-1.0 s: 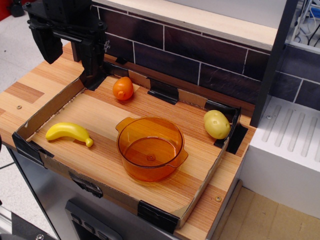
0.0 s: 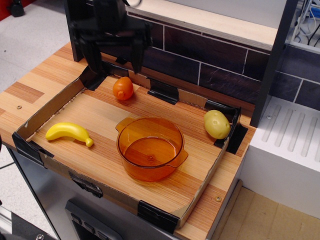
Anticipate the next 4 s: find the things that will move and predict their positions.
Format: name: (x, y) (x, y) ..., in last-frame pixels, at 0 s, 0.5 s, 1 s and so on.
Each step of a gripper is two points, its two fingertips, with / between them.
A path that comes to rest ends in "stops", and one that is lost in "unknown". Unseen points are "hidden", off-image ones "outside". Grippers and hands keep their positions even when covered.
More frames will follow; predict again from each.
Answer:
orange toy fruit: (123, 89) (124, 88) (131, 88) (128, 90) (126, 92) (117, 76) (119, 79) (147, 121) (161, 153)
black robot gripper: (97, 73)/(137, 73) (109, 91)/(147, 95) (114, 95)/(148, 101) (113, 97)/(143, 101) (113, 98)/(138, 101) (103, 85)/(132, 86) (104, 89)/(138, 89) (124, 123)/(161, 128) (126, 145)/(170, 151)

